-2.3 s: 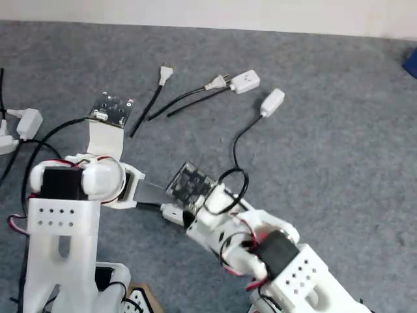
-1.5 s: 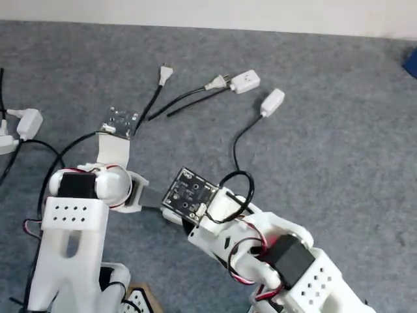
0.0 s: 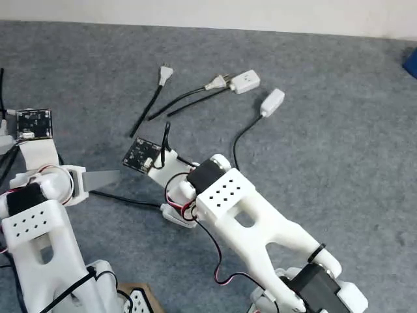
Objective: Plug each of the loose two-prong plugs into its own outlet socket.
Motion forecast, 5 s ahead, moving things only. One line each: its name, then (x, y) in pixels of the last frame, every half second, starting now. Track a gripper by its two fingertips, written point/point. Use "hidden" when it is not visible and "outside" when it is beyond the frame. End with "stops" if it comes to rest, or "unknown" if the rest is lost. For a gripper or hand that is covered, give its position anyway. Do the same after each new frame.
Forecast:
left gripper: (121, 175)/(117, 180) (120, 175)/(117, 180) (120, 175)/(117, 179) (120, 175)/(117, 179) (120, 175)/(117, 179) (115, 174)/(112, 179) (113, 174)/(111, 179) (118, 177)/(116, 182) (144, 193)/(140, 196) (169, 217)/(166, 216) (180, 239)/(175, 235)
right gripper: (184, 216)/(191, 207) (185, 216)/(192, 207) (186, 217)/(192, 208) (186, 217)/(193, 208) (185, 216)/(192, 207) (185, 215)/(191, 206) (184, 216)/(191, 206) (191, 205)/(204, 194) (234, 147)/(252, 141) (269, 167)/(287, 166) (272, 193)/(291, 191)

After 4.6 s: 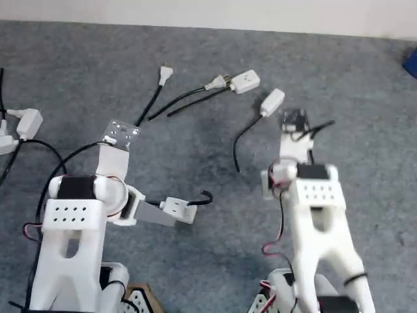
white outlet socket with black cord: (171, 209) (171, 209) (171, 209) (171, 209) (171, 209) (172, 205) (173, 197) (123, 148) (29, 137) (30, 152) (32, 164)
white two-prong plug with black cord: (193, 204) (193, 204) (193, 204) (193, 204) (192, 203) (192, 198) (193, 186) (132, 130) (35, 117) (47, 140) (58, 159)
left gripper: (175, 222)/(171, 220) (182, 244)/(176, 239) (158, 251)/(157, 235) (164, 234)/(164, 212) (172, 227)/(174, 202) (170, 224)/(173, 199) (167, 205)/(169, 190) (124, 157)/(117, 143) (33, 147)/(21, 136) (105, 144)/(83, 129) (170, 140)/(142, 123)
right gripper: (276, 175)/(294, 175) (271, 197)/(290, 195) (272, 194)/(290, 191) (275, 191)/(295, 189) (274, 192)/(294, 189) (274, 192)/(294, 189) (274, 192)/(294, 190) (274, 192)/(294, 190) (274, 192)/(294, 190) (293, 176)/(313, 176) (306, 160)/(327, 163)

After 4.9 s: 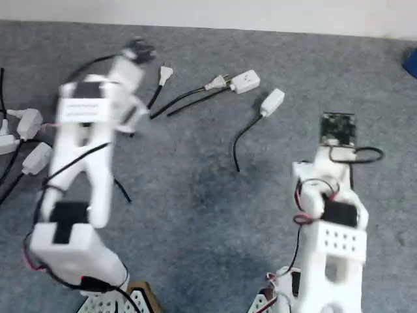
white outlet socket with black cord: (265, 112) (265, 112) (265, 112) (265, 112) (265, 112) (263, 111) (262, 111) (255, 111) (238, 112) (223, 120) (203, 160)
left gripper: (163, 141)/(134, 124) (200, 134)/(174, 120) (246, 136)/(222, 122) (267, 164)/(244, 138) (267, 163)/(249, 135) (252, 150)/(237, 127) (237, 136)/(226, 119) (225, 127)/(217, 115) (218, 125)/(213, 117) (212, 129)/(210, 124) (178, 170)/(174, 159)
right gripper: (308, 163)/(329, 166) (299, 149)/(319, 151) (306, 141)/(324, 144) (315, 177)/(334, 182) (317, 176)/(336, 181) (317, 176)/(336, 181) (316, 176)/(335, 181) (317, 175)/(336, 179) (318, 172)/(338, 175) (316, 170)/(337, 172) (305, 171)/(326, 173)

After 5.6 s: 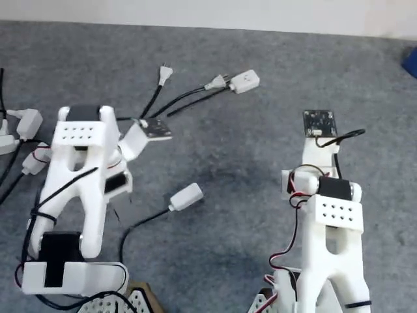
white outlet socket with black cord: (175, 205) (175, 205) (184, 216) (186, 219) (189, 222) (192, 226) (199, 233) (202, 236) stops
left gripper: (126, 219)/(121, 197) (182, 195)/(177, 185) (192, 207)/(188, 199) (192, 214)/(190, 205) (193, 222)/(192, 211) (197, 228)/(196, 215) (214, 225)/(211, 216) (215, 221)/(213, 215) (215, 227)/(213, 220) (218, 230)/(215, 222) (196, 211)/(193, 204)
right gripper: (296, 174)/(317, 174) (295, 177)/(315, 177) (295, 177)/(315, 177) (291, 179)/(312, 179) (288, 181)/(308, 180) (285, 182)/(306, 181) (286, 182)/(306, 181) (295, 180)/(315, 181) (331, 174)/(352, 180) (334, 182)/(354, 189) (336, 185)/(357, 191)

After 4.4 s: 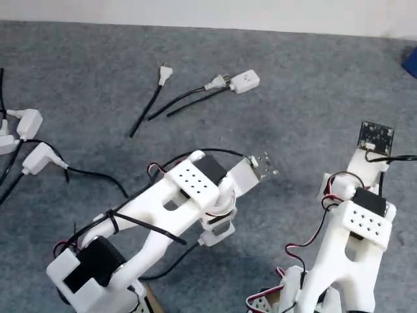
white outlet socket with black cord: (205, 239) (204, 238) (203, 238) (202, 237) (197, 227) (195, 221) (195, 216) (193, 209) (186, 192) (191, 189) (200, 190)
left gripper: (222, 233)/(220, 226) (200, 215)/(197, 207) (211, 226)/(208, 218) (213, 243)/(211, 234) (198, 225)/(196, 217) (198, 222)/(196, 209) (202, 224)/(201, 205) (202, 222)/(203, 199) (190, 203)/(193, 184) (196, 199)/(199, 181) (207, 199)/(210, 181)
right gripper: (333, 182)/(353, 188) (336, 184)/(356, 191) (346, 190)/(366, 198) (349, 198)/(368, 206) (349, 199)/(367, 207) (347, 199)/(366, 207) (345, 200)/(364, 207) (342, 200)/(361, 207) (336, 199)/(355, 205) stops

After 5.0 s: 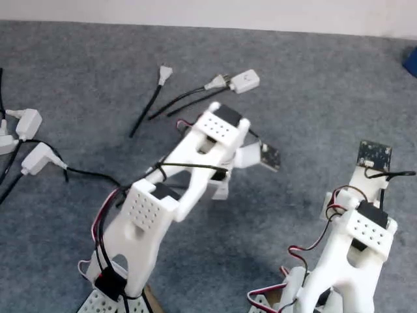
white two-prong plug with black cord: (158, 89) (158, 89) (158, 89) (158, 89) (158, 89) (159, 89) (159, 89) hidden (169, 94) (177, 100) (184, 104)
white two-prong plug with black cord: (201, 90) (201, 90) hidden (201, 90) (201, 90) (201, 90) (201, 90) (199, 88) (211, 95) (271, 133) (314, 164)
white outlet socket with black cord: (233, 87) (233, 87) hidden (233, 87) (233, 87) (233, 87) (233, 87) (233, 87) (235, 87) (244, 91) (251, 94)
left gripper: (207, 199)/(210, 181) (215, 207)/(218, 181) (225, 151)/(217, 132) (137, 122)/(123, 112) (147, 114)/(132, 105) (153, 106)/(139, 98) (161, 114)/(146, 102) (162, 115)/(155, 106) (173, 115)/(170, 110) (236, 128)/(233, 123) (283, 145)/(280, 140)
right gripper: (334, 199)/(354, 204) (333, 199)/(352, 204) (324, 195)/(344, 199) (281, 137)/(300, 134) (262, 149)/(280, 145) (274, 161)/(293, 158) (280, 166)/(298, 163) (280, 166)/(298, 163) (288, 169)/(306, 168) (318, 184)/(336, 188) (344, 197)/(361, 205)

